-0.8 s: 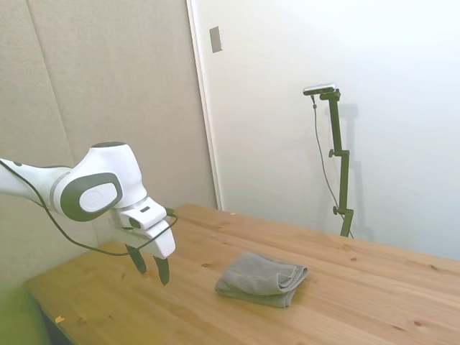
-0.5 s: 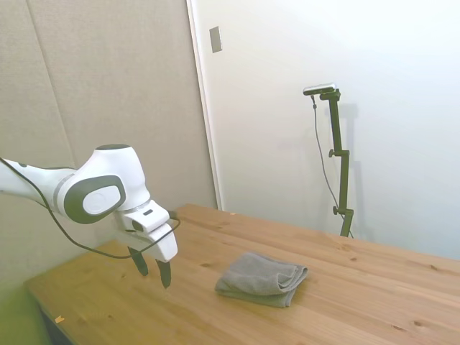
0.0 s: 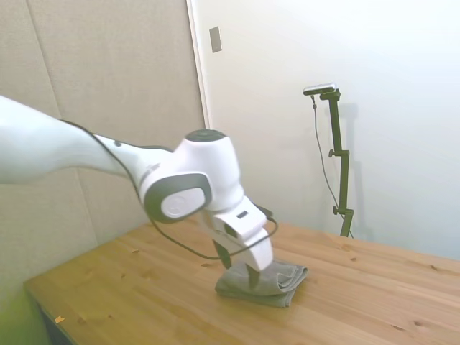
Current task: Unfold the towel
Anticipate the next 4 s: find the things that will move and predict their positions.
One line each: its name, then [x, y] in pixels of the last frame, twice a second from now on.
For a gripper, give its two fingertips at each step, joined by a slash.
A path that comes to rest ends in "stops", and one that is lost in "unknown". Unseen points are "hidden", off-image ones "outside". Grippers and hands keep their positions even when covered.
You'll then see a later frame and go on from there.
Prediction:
gray towel: [261, 280] [261, 280] [261, 280] [261, 280] [254, 276] [246, 270] [235, 270] [230, 275] [226, 276]
gripper: [257, 286]/[234, 267] [289, 295]/[265, 273] [284, 296]/[260, 275] [279, 294]/[263, 280] [267, 277]/[263, 273] [225, 242]/[225, 242] [189, 239]/[189, 239] [178, 249]/[177, 249] [181, 245]/[171, 244]

